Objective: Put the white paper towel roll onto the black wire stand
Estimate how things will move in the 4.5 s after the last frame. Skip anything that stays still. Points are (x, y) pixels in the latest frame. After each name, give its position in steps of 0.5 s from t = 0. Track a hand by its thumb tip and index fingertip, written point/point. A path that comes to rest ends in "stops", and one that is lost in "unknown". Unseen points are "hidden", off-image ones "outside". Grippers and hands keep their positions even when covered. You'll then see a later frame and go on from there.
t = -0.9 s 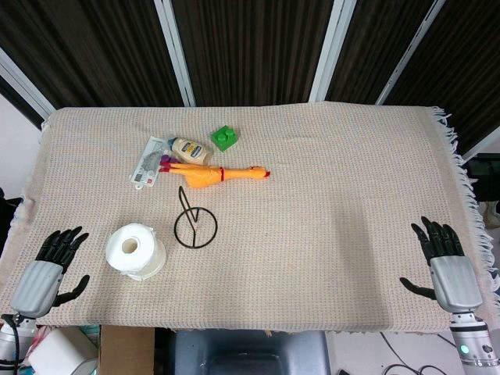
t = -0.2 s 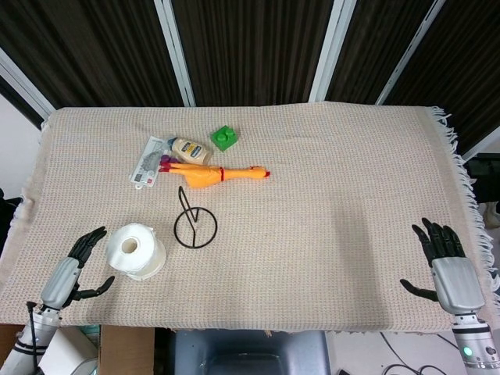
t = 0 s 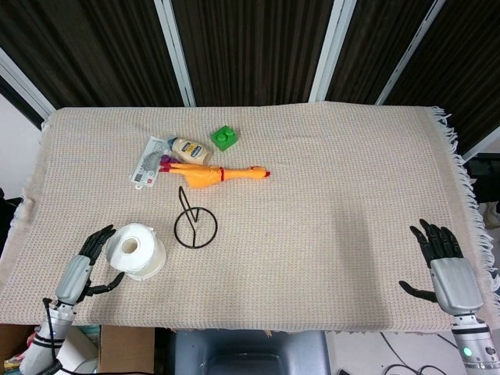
white paper towel roll: (136, 252) (137, 251) (141, 248) (137, 245) (116, 205) (154, 175) (168, 181) (174, 187) (180, 201) (188, 220)
left robot hand: (123, 273)/(115, 230) (136, 275)/(129, 231) (142, 266)/(134, 223) (137, 254)/(133, 225) (115, 227)/(101, 205) (153, 199)/(141, 173) (169, 203)/(160, 177) (174, 206)/(166, 175) (168, 210)/(155, 161) (143, 227)/(136, 183)

